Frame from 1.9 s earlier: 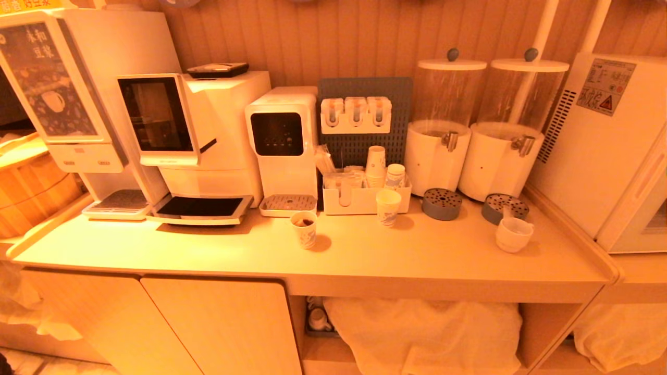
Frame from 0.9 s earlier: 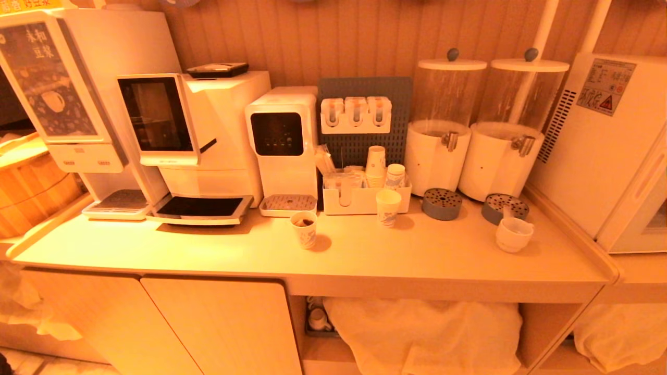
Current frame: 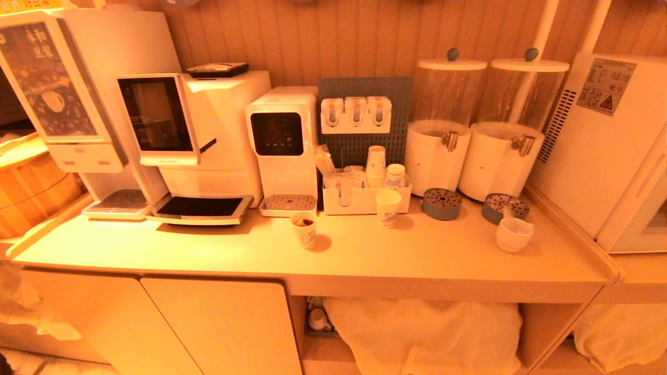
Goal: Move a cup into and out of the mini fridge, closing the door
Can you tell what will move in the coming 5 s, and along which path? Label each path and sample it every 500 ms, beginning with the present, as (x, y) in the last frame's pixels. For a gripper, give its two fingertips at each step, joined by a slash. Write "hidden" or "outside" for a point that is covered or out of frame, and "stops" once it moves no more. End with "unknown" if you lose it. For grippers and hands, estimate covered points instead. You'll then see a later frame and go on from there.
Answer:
white mini fridge door with glass window: (644, 193) (638, 172) (640, 172) (641, 170) (641, 168) (642, 165) (644, 161) (645, 156) (647, 149) (644, 145) (630, 135)

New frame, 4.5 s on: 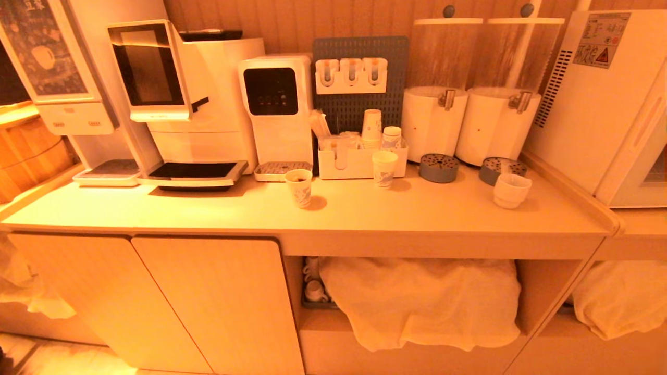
white mini fridge door with glass window: (645, 146) (631, 135) (616, 125) (597, 117) (563, 117) (528, 117) (490, 117) (444, 117) (407, 118) (395, 122) (384, 125)

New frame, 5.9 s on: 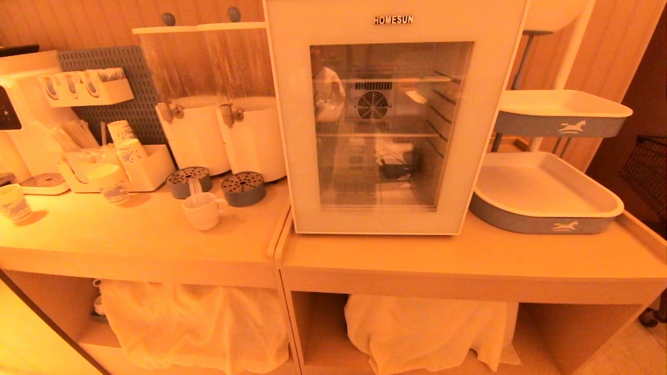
robot's left gripper: outside outside (175, 58)/(178, 51) (222, 125)/(220, 133) (265, 142)/(264, 156) (274, 148)/(274, 164) (284, 153)/(284, 172) (291, 157)/(293, 177) (289, 151)/(295, 174) stops

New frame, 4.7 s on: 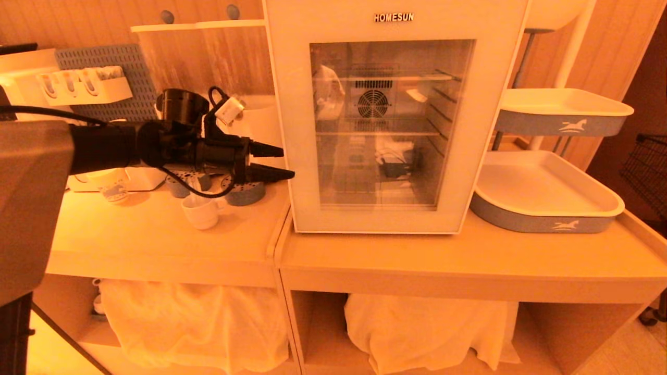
white mini fridge door with glass window: (386, 126) (389, 128) (392, 131) (402, 138) (421, 151) (451, 166) (458, 168) (468, 170) (492, 171) (545, 171) (553, 171)
robot's left gripper: (290, 151)/(294, 172) (296, 151)/(296, 170) (300, 155)/(296, 175) (302, 171)/(291, 197) (315, 205)/(276, 284) (375, 334)/outside (364, 322)/outside (380, 268)/outside (437, 256)/(452, 374) (537, 354)/outside outside

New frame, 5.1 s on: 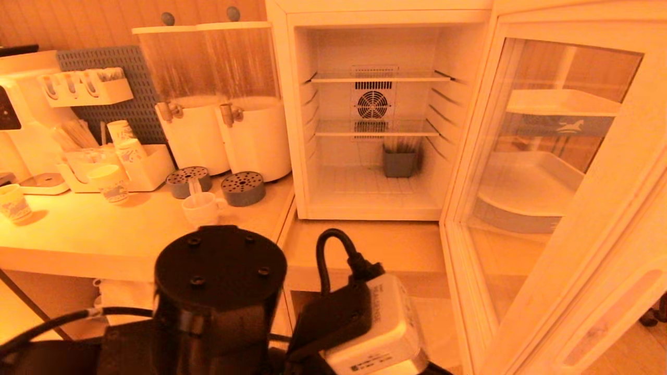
white mini fridge door with glass window: (554, 171) (554, 171) (553, 171) (552, 172) (551, 172) (551, 172) (551, 172) (539, 166) (526, 156) (512, 146) (551, 144)
robot's left gripper: outside (298, 275)/(326, 322) (183, 259)/(185, 260) outside outside outside outside outside stops

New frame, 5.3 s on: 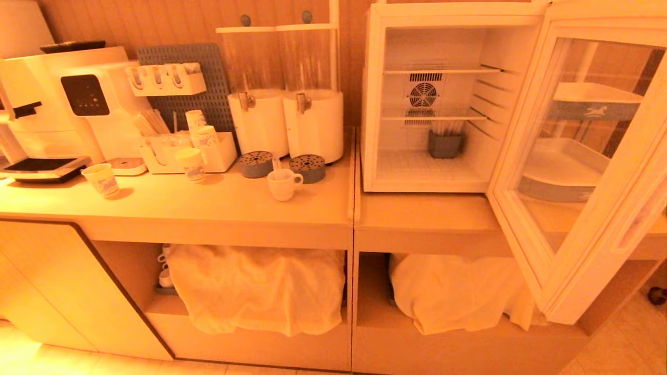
white mini fridge door with glass window: (580, 143) (612, 143) (633, 145) (636, 150) (639, 154) (645, 166) (649, 179) hidden hidden hidden hidden

